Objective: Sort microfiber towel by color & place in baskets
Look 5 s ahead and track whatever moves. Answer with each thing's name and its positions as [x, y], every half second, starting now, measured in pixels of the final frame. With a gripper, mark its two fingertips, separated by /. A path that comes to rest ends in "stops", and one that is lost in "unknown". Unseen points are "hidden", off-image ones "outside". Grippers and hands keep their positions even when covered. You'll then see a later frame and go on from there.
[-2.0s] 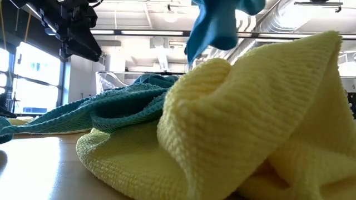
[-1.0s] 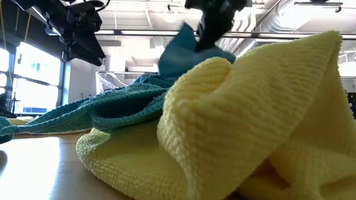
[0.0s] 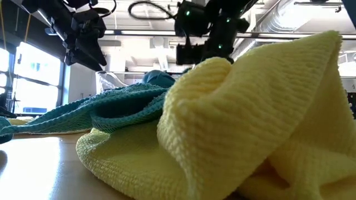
teal microfiber towel: [184, 97] [182, 94] [182, 86] stops
yellow microfiber towel: [42, 126] [42, 126] [42, 126] [42, 126] [42, 126] [42, 126] [43, 122] [63, 97] [125, 57] [178, 48] [216, 42]
robot's left gripper: [103, 71]/[106, 65] [103, 71]/[106, 65] [103, 71]/[106, 65] [103, 72]/[106, 66] [74, 83]/[78, 79] [58, 105]/[62, 104] [45, 130]/[47, 130] [75, 76]/[75, 76] [122, 28]/[122, 28] [176, 17]/[176, 17] [209, 7]/[209, 7]
robot's right gripper: [196, 119]/[196, 119] [194, 113]/[193, 113] [190, 74]/[190, 77] [205, 62]/[208, 67] [231, 57]/[236, 63] [227, 56]/[233, 62] [228, 56]/[233, 62] [243, 73]/[246, 75] [231, 57]/[232, 59] [214, 18]/[215, 23] [209, 16]/[209, 23]

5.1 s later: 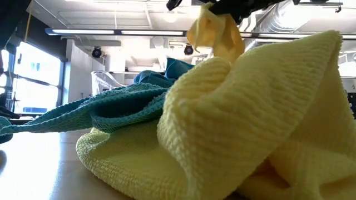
yellow microfiber towel: [219, 41] [218, 37] [220, 40] [229, 46] [238, 53] [244, 57] hidden hidden hidden hidden hidden
robot's left gripper: [212, 4]/[212, 4] [212, 2]/[212, 2] [209, 8]/[211, 6] [199, 5]/outside [177, 21]/[180, 17] [128, 33]/[129, 28] [96, 42]/[97, 36] [95, 41]/[96, 34] [95, 41]/[97, 35] [98, 40]/[99, 33] [100, 38]/[102, 31]
robot's right gripper: [207, 21]/[207, 27] [207, 27]/[207, 29] [208, 31]/[208, 32] [211, 37]/[211, 37] [224, 50]/[224, 51] [242, 53]/[242, 53] [274, 62]/[274, 62] [260, 91]/[260, 91] [251, 105]/[251, 105] [257, 124]/[257, 124] [254, 125]/[257, 125]

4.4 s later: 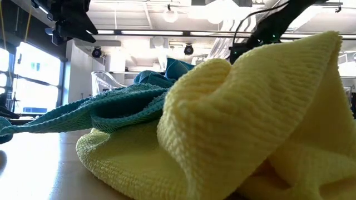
robot's right gripper: [258, 120]/[258, 120] [255, 128]/[256, 128] [256, 96]/[262, 97] [268, 90]/[274, 91] [269, 121]/[276, 121] [266, 108]/[274, 109] [267, 84]/[278, 85] [271, 102]/[276, 102] [278, 120]/[281, 121] [276, 96]/[283, 96] [264, 80]/[270, 80]

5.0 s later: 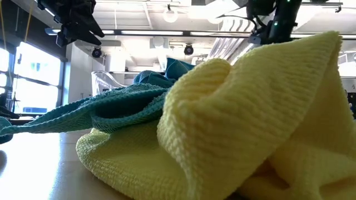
teal microfiber towel: [1, 130] [1, 130] [1, 130] [1, 130] [1, 130] [1, 130] [1, 130] [1, 130] [1, 130] [1, 131] [14, 94]
robot's left gripper: [102, 44]/[104, 37] [102, 44]/[104, 37] [102, 44]/[104, 37] [102, 44]/[104, 37] [103, 44]/[104, 39] [109, 42]/[111, 37] [98, 25]/[98, 25] [8, 30]/[9, 29] outside outside outside
robot's right gripper: [264, 80]/[270, 80] [265, 109]/[265, 109] [268, 117]/[269, 117] [265, 82]/[271, 83] [251, 56]/[253, 56] [257, 50]/[257, 50] [273, 50]/[273, 50] [279, 49]/[279, 49] [280, 50]/[280, 50] stops

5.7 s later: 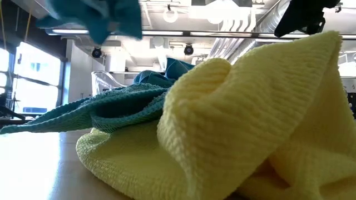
teal microfiber towel: [182, 86] [182, 86] [183, 87] [185, 89] [185, 89] [185, 89] [185, 89] [185, 89] [185, 89] [184, 91] [182, 94]
teal microfiber towel: [96, 12] [145, 30] [146, 59] [137, 79] [135, 89] [135, 89] [137, 87] [137, 86] [137, 86] [137, 89] [136, 96]
robot's left gripper: [94, 5]/[94, 5] [145, 17]/[145, 17] [148, 60]/[148, 60] [137, 81]/[137, 81] [135, 91]/[135, 91] [136, 92]/[137, 91] [136, 81]/[136, 78] [135, 55]/[134, 50] [125, 35]/[123, 29] [96, 42]/[95, 34] [84, 52]/[82, 44]
robot's right gripper: [274, 48]/[274, 48] [263, 45]/[263, 45] [262, 44]/[262, 44] [262, 43]/[262, 43] [260, 40]/[260, 40] [260, 39]/[260, 39] [256, 36]/[256, 36] [230, 27]/[230, 27] [171, 33]/[171, 33] [138, 75]/[138, 75] [143, 124]/[143, 124]

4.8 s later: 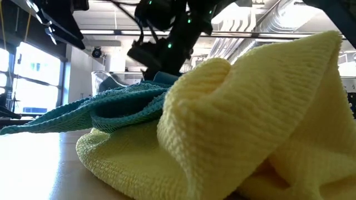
teal microfiber towel: [122, 110] [122, 110] [122, 110] [122, 110] [122, 110] [122, 110] [127, 107] [139, 100] [181, 54] [186, 12] [206, 36]
yellow microfiber towel: [240, 131] [240, 131] [240, 131] [240, 131] [240, 131] [240, 131] [242, 130] [245, 128] [259, 102] [255, 111] [242, 123]
robot's left gripper: [86, 48]/[84, 40] [83, 53]/[81, 46] [84, 53]/[83, 45] [89, 49]/[89, 41] [88, 55]/[88, 46] [94, 60]/[92, 51] [94, 59]/[92, 49] [93, 58]/[89, 48] [83, 47]/[77, 39] [73, 32]/[66, 24] [67, 37]/[59, 31]
robot's right gripper: [143, 114]/[143, 114] [144, 119]/[144, 119] [148, 79]/[149, 79] [193, 69]/[197, 72] [248, 62]/[250, 65] [276, 44]/[270, 57] [235, 125]/[232, 127] [241, 175]/[240, 174] [219, 31]/[219, 31] outside [251, 59]/[251, 59]

